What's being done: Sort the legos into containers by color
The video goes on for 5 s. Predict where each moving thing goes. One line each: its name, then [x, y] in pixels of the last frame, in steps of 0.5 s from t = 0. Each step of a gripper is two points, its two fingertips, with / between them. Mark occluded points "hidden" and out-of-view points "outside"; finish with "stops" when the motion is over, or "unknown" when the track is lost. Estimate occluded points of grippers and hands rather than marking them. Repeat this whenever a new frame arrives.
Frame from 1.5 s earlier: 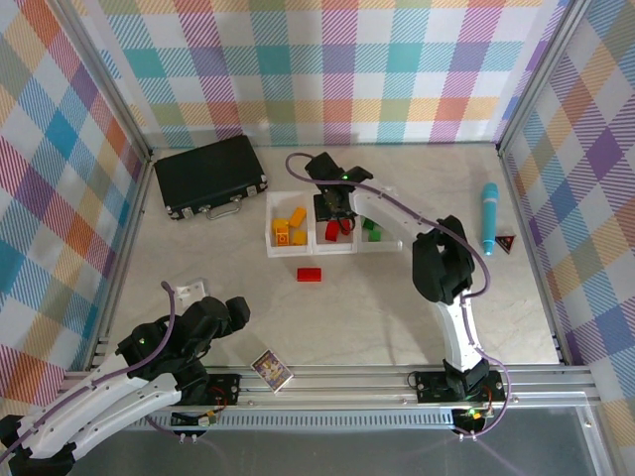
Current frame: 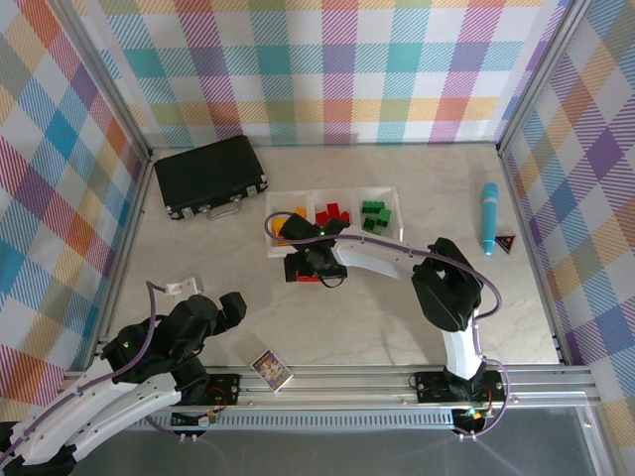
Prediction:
red lego brick: [309, 275] [309, 275] [309, 275] [311, 271] [319, 246] [327, 222] stops
robot's left gripper: [204, 312]/[237, 299] [203, 312]/[236, 299] [203, 312]/[236, 299] [203, 313]/[237, 301] [203, 313]/[237, 301] [204, 314]/[237, 301] [203, 313]/[235, 300] [200, 311]/[232, 298] [189, 293]/[225, 281] [160, 269]/[200, 254] [183, 258]/[219, 251]
robot's right gripper: [296, 274]/[331, 272] [291, 272]/[325, 269] [294, 274]/[326, 271] [298, 277]/[323, 274] [303, 276]/[321, 273] [312, 215]/[333, 211] [321, 205]/[340, 202] [311, 199]/[340, 193] [334, 198]/[370, 190] [384, 227]/[417, 212] [414, 230]/[448, 226]

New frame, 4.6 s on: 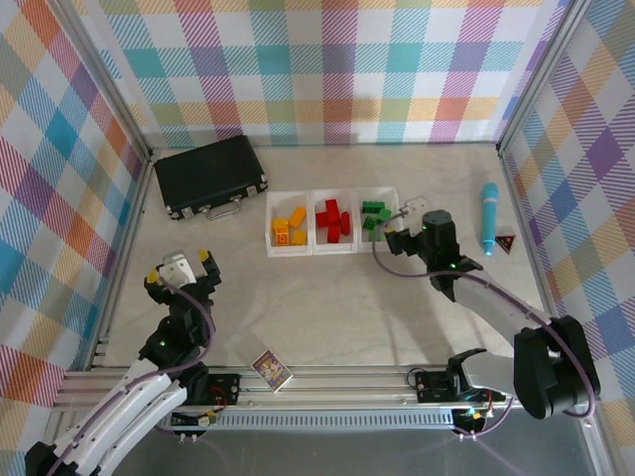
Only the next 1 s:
robot's left gripper: [158, 269]/[197, 253] [188, 255]/[224, 251] [197, 240]/[233, 237]
robot's right gripper: [393, 229]/[427, 215] [411, 239]/[444, 234] [419, 231]/[452, 230]

